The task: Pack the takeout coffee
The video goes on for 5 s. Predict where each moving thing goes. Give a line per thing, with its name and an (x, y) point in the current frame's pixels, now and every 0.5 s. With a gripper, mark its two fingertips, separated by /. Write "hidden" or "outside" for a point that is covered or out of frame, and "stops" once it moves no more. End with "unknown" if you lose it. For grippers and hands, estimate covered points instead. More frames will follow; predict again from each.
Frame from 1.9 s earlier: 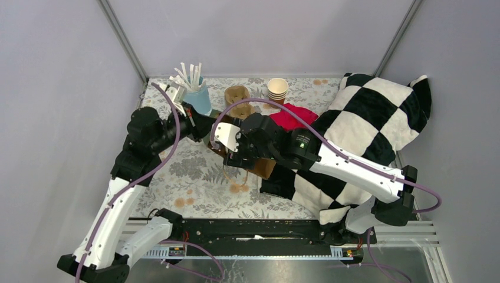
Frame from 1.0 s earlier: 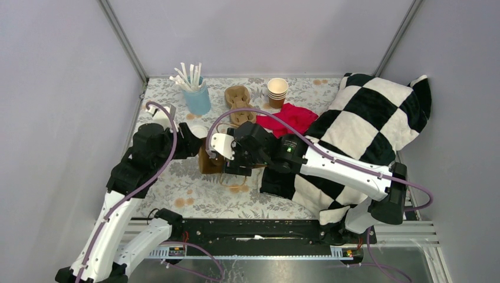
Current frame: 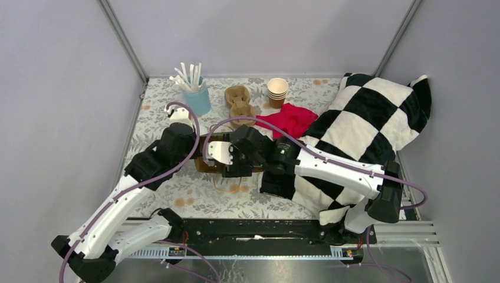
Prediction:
green paper bag: (230, 152) (233, 153) (235, 153) (237, 154) (237, 158) stops
robot's left gripper: (198, 143)/(199, 143) (204, 149)/(205, 149) (207, 152)/(208, 152) (210, 157)/(211, 157) (211, 163)/(211, 164) (211, 164)/(211, 165) (211, 164)/(212, 164) (212, 164)/(212, 164) (212, 165)/(213, 165) (214, 166)/(214, 166) (216, 162)/(216, 162)
robot's right gripper: (235, 166)/(236, 144) (244, 165)/(240, 145) (244, 161)/(238, 142) (242, 158)/(236, 139) (248, 159)/(241, 140) (248, 158)/(241, 140) (247, 162)/(241, 143) (245, 160)/(241, 141) (242, 156)/(239, 138) (239, 156)/(236, 138) (243, 164)/(240, 144)

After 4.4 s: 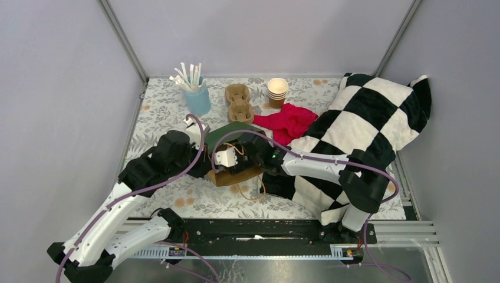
green paper bag: (237, 154) (238, 156) (243, 166) (240, 168) (236, 168) (230, 159) (231, 155) (236, 159) (239, 163) stops
robot's left gripper: (213, 166)/(213, 166) (216, 162)/(216, 162) (218, 167)/(218, 167) (208, 165)/(211, 165) (189, 155)/(206, 155) (175, 145)/(196, 146) (174, 147)/(195, 147) (182, 145)/(202, 145) (189, 144)/(207, 141) (198, 148)/(213, 145) (202, 150)/(215, 147)
robot's right gripper: (239, 156)/(236, 137) (242, 162)/(239, 143) (251, 177)/(247, 157) (246, 180)/(242, 161) (244, 180)/(238, 161) (232, 175)/(226, 156) (233, 176)/(229, 157) (239, 180)/(238, 161) (240, 180)/(241, 161) (241, 181)/(245, 158) (244, 181)/(248, 158)

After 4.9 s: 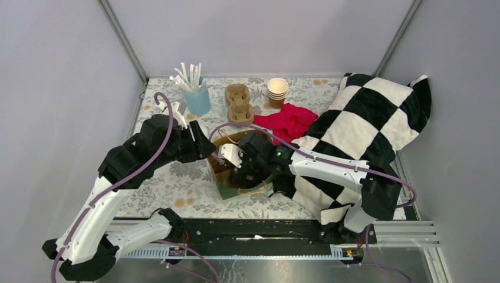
green paper bag: (240, 164) (238, 168) (237, 170) (237, 169) (237, 165) (236, 160) stops
robot's left gripper: (203, 150)/(216, 147) (195, 151)/(214, 147) (187, 156)/(206, 157) (199, 163)/(210, 161) (210, 145)/(210, 145) (210, 131)/(210, 131) (210, 131)/(210, 131) (210, 135)/(210, 135) (209, 136)/(209, 136) stops
robot's right gripper: (244, 181)/(247, 158) (239, 176)/(244, 153) (227, 165)/(234, 140) (227, 157)/(235, 131) (229, 147)/(240, 123) (236, 147)/(245, 122) (233, 158)/(239, 134) (233, 166)/(238, 150) (232, 164)/(236, 156) (238, 161)/(243, 147) (241, 171)/(246, 151)

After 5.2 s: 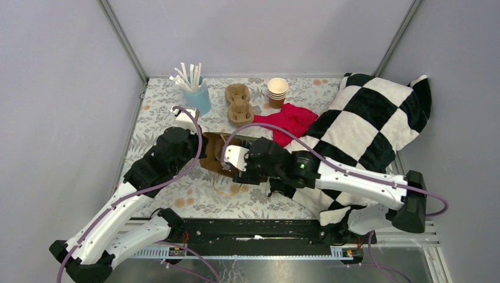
green paper bag: (234, 156) (236, 157) (237, 157) (236, 156) (237, 156) (237, 157) (237, 157) (237, 156) (238, 154) (238, 150) (239, 147)
robot's right gripper: (243, 173)/(246, 152) (245, 174)/(244, 164) (236, 162)/(234, 150) (242, 166)/(242, 143) (244, 164)/(245, 141) (247, 161)/(250, 139) (248, 162)/(252, 139) (248, 158)/(250, 143) (242, 153)/(246, 139) (239, 153)/(245, 136) (240, 148)/(250, 126)

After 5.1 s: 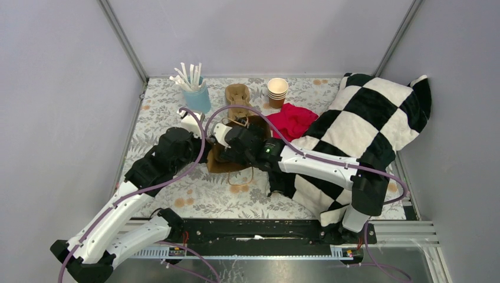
brown coffee cup with white lid: hidden hidden hidden hidden hidden (232, 148) (227, 127) (223, 110) (223, 101) (223, 93) (223, 93)
robot's left gripper: (211, 146)/(211, 146) (212, 147)/(212, 147) (212, 147)/(212, 147) (211, 147)/(211, 147) (210, 144)/(210, 144) (214, 145)/(214, 145) (209, 150)/(216, 150) (190, 129)/(211, 127) (202, 98)/(225, 114) (214, 87)/(237, 108) (217, 90)/(233, 105)
robot's right gripper: (240, 150)/(251, 129) (236, 149)/(245, 128) (239, 150)/(246, 129) (239, 150)/(244, 130) (236, 162)/(238, 140) (231, 160)/(236, 137) (222, 132)/(234, 109) (216, 102)/(232, 86) (222, 84)/(236, 77) (219, 85)/(230, 83) (221, 85)/(233, 80)

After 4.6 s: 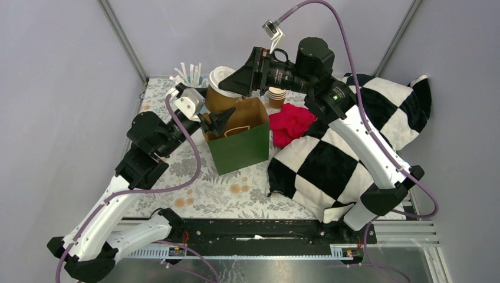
brown coffee cup with white lid: (223, 91) (223, 93) (224, 96) (227, 95) stops
robot's right gripper: (219, 84)/(230, 82) (227, 87)/(242, 78) (228, 82)/(243, 73) (225, 83)/(241, 77) (225, 84)/(242, 77) (226, 83)/(244, 77) (226, 84)/(243, 80) stops

